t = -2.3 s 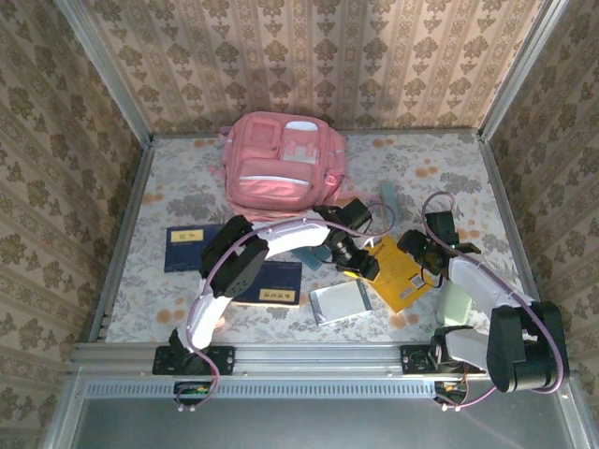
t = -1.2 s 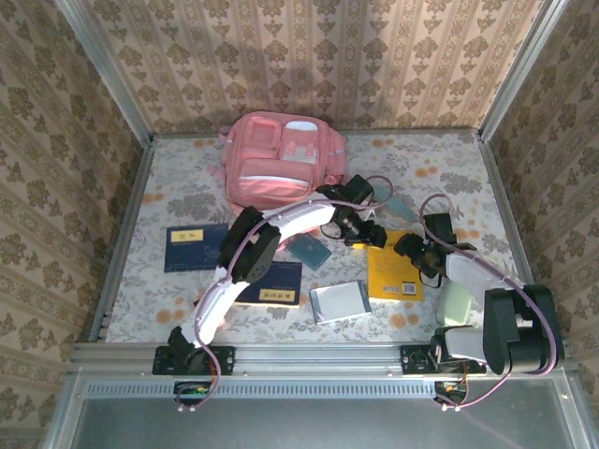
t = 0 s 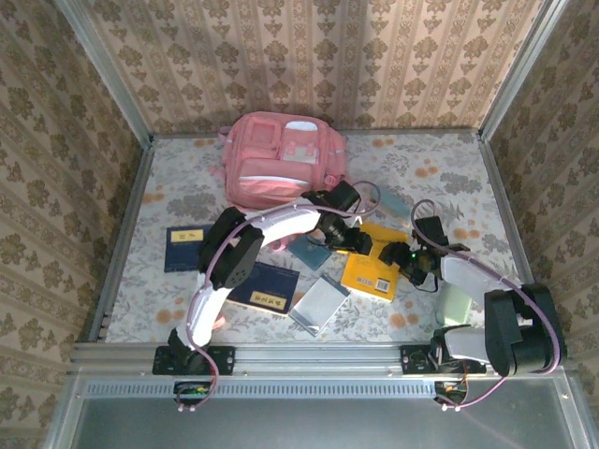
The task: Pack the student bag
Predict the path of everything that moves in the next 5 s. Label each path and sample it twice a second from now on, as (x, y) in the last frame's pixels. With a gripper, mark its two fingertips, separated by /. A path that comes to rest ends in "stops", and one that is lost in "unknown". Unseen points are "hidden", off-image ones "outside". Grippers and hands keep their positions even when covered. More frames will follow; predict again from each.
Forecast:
yellow book: (374, 262) (369, 257) (367, 251) (372, 250) (371, 234) (360, 196) (335, 166) (325, 152) (324, 153) (314, 153) (264, 162)
robot's left gripper: (350, 253)/(366, 255) (346, 249)/(362, 250) (348, 247)/(362, 248) (349, 249)/(362, 249) (336, 219)/(352, 218) (286, 214)/(306, 209) (286, 199)/(298, 186) (293, 179)/(298, 170) (300, 168)/(301, 164) (303, 165)/(303, 164) (244, 166)/(246, 164)
robot's right gripper: (381, 260)/(398, 273) (375, 258)/(389, 271) (367, 247)/(377, 259) (373, 254)/(376, 257) (376, 247)/(378, 249) (363, 195)/(365, 197) (332, 167)/(333, 170) (325, 159)/(326, 162) (325, 161)/(326, 164) (325, 163)/(326, 165) (327, 172)/(340, 183)

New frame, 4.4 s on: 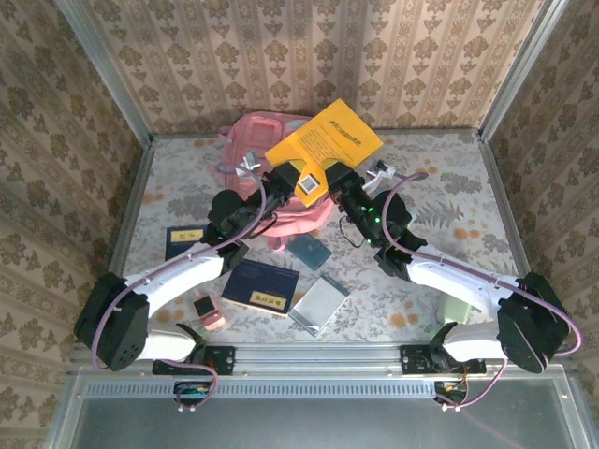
pink backpack: (284, 172) (284, 172) (284, 172) (284, 172) (284, 172) (284, 172) (285, 172) (288, 172) (298, 174) (305, 176) (307, 178)
yellow book: (324, 152) (274, 160) (239, 170) (228, 182) (223, 187) (224, 188) (223, 189) (221, 190) (219, 187) (217, 189) (215, 196)
robot's left gripper: (303, 165)/(304, 163) (261, 166)/(263, 164) (223, 179)/(227, 177) (209, 186)/(214, 185) (208, 190)/(212, 189) (208, 191)/(213, 190) (207, 192)/(212, 191) (206, 193)/(210, 191) (202, 189)/(207, 188) (217, 187)/(221, 185) (203, 197)/(207, 195)
robot's right gripper: (325, 162)/(326, 165) (327, 169)/(336, 180) (303, 156)/(327, 158) (279, 177)/(298, 168) (265, 185)/(282, 173) (275, 191)/(279, 187) (279, 185)/(280, 184) (286, 154)/(287, 154) (307, 117)/(308, 117) (305, 112)/(305, 112) (286, 144)/(296, 142)

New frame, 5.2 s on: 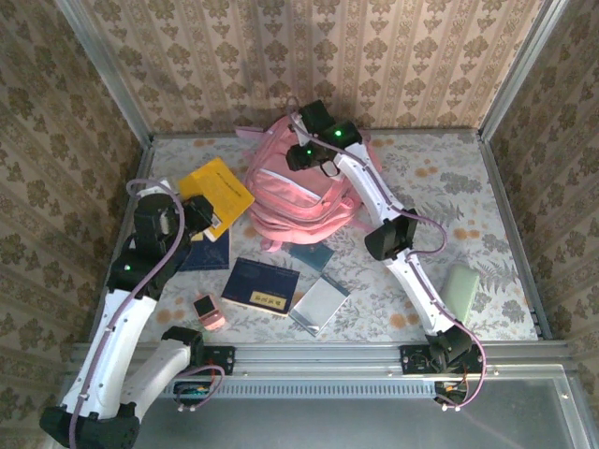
yellow book: (214, 198) (215, 202) (217, 204) (217, 204) (216, 204) (217, 207) (231, 207) (268, 193) (304, 180) (309, 180) (314, 180)
robot's left gripper: (201, 202)/(205, 200) (202, 206)/(206, 204) (203, 208)/(207, 205) (202, 207)/(207, 205) (201, 208)/(206, 206) (199, 211)/(204, 208) (217, 212)/(220, 209) (247, 195)/(248, 191) (283, 176)/(284, 173) (303, 163)/(312, 149) (289, 181)/(302, 166)
robot's right gripper: (292, 163)/(303, 160) (323, 179)/(337, 169) (309, 184)/(322, 179) (293, 189)/(301, 187) (287, 196)/(292, 194) (291, 190)/(292, 189) (301, 149)/(302, 150) (299, 136)/(299, 136) (300, 131)/(300, 131) (303, 128)/(303, 129) (306, 130)/(306, 131)

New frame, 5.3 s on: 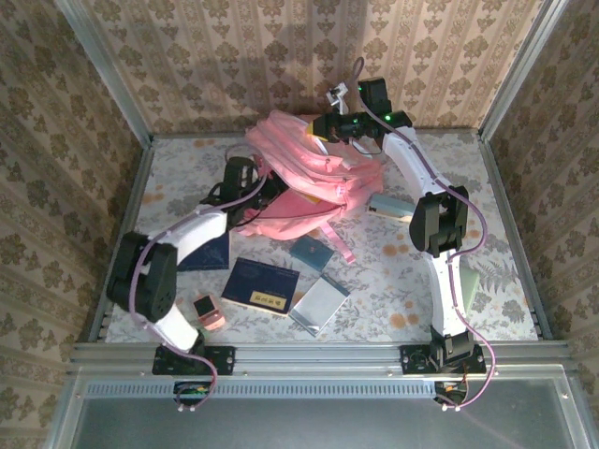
small pink sharpener: (209, 312) (209, 312) (209, 312) (210, 312) (212, 312) (213, 312) (202, 273) hidden hidden hidden hidden
robot's left gripper: (277, 192)/(292, 178) (232, 222)/(257, 210) (182, 301)/(218, 284) (185, 313)/(219, 294) (202, 316)/(226, 299) (204, 316)/(221, 304) (192, 279)/(209, 267) (235, 214)/(245, 203) (267, 187)/(273, 176) (298, 171)/(302, 160) (339, 170)/(343, 159)
robot's right gripper: (308, 131)/(308, 132) (313, 135)/(313, 136) (310, 143)/(310, 143) (309, 144)/(310, 144) (309, 145)/(309, 145) (309, 145)/(309, 145) (311, 141)/(312, 141) (317, 126)/(318, 126) (312, 113)/(312, 114) (309, 113)/(310, 114) (300, 116)/(301, 117)

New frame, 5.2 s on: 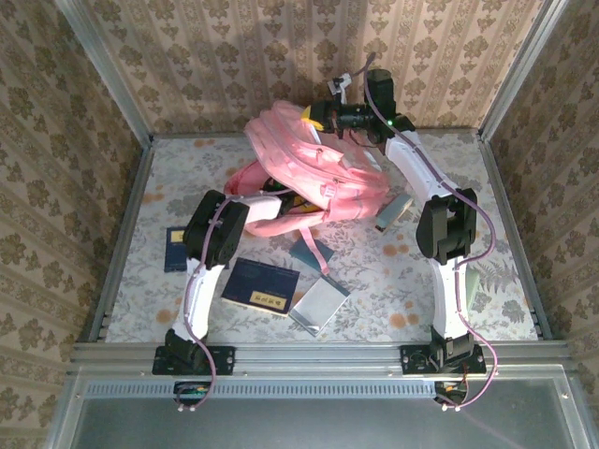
pink backpack: (308, 172) (307, 172) (310, 172) (306, 177) (298, 189) (302, 179) (314, 175) (315, 184) stops
yellow book: (316, 187) (314, 189) (316, 189) (309, 192) (301, 198) (309, 195) hidden hidden hidden hidden hidden
robot's left gripper: (337, 181)/(346, 164) (327, 185)/(339, 165) (308, 186)/(316, 165) (260, 185)/(279, 167) (234, 195)/(261, 182) (231, 196)/(258, 185) (247, 195)/(278, 195) (270, 198)/(302, 206) (251, 200)/(284, 207) (255, 209)/(287, 215) (258, 213)/(288, 220)
robot's right gripper: (300, 117)/(300, 117) (303, 117)/(303, 118) (312, 119)/(312, 119) (307, 122)/(307, 123) (288, 144)/(288, 144) (302, 131)/(303, 131) (305, 132)/(305, 132) (281, 156)/(295, 155) (332, 124)/(352, 122) (378, 176)/(403, 172) (391, 189)/(416, 208)

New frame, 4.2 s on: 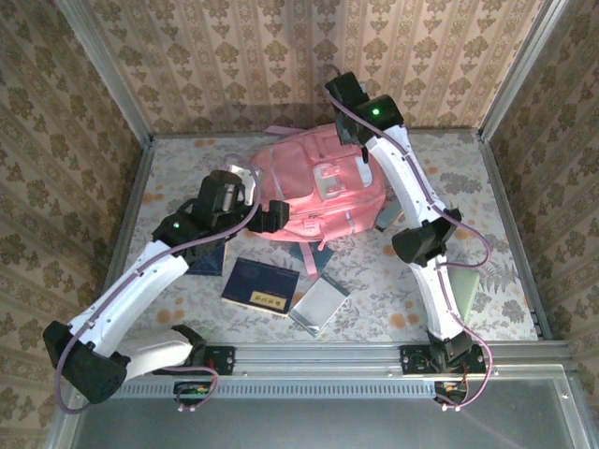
light blue pencil case: (393, 212) (393, 212) (393, 212) (393, 216) (379, 215) (346, 207) (334, 205) (326, 204) (287, 200) (240, 195) (219, 205)
robot's left gripper: (252, 201)/(284, 208) (257, 213)/(288, 220) (256, 212)/(287, 219) (256, 213)/(287, 219) (265, 216)/(294, 219) (298, 221)/(319, 220) (310, 217)/(324, 216) (316, 217)/(322, 216) (306, 216)/(308, 216) (236, 207)/(238, 206) (213, 218)/(215, 217)
robot's right gripper: (351, 132)/(372, 127) (405, 186)/(429, 194) (394, 188)/(412, 208) (396, 199)/(406, 213) (398, 193)/(405, 202) (344, 186)/(350, 192) (328, 188)/(335, 194) (321, 191)/(328, 196) (308, 188)/(323, 196) (293, 169)/(310, 171) (272, 172)/(284, 172)

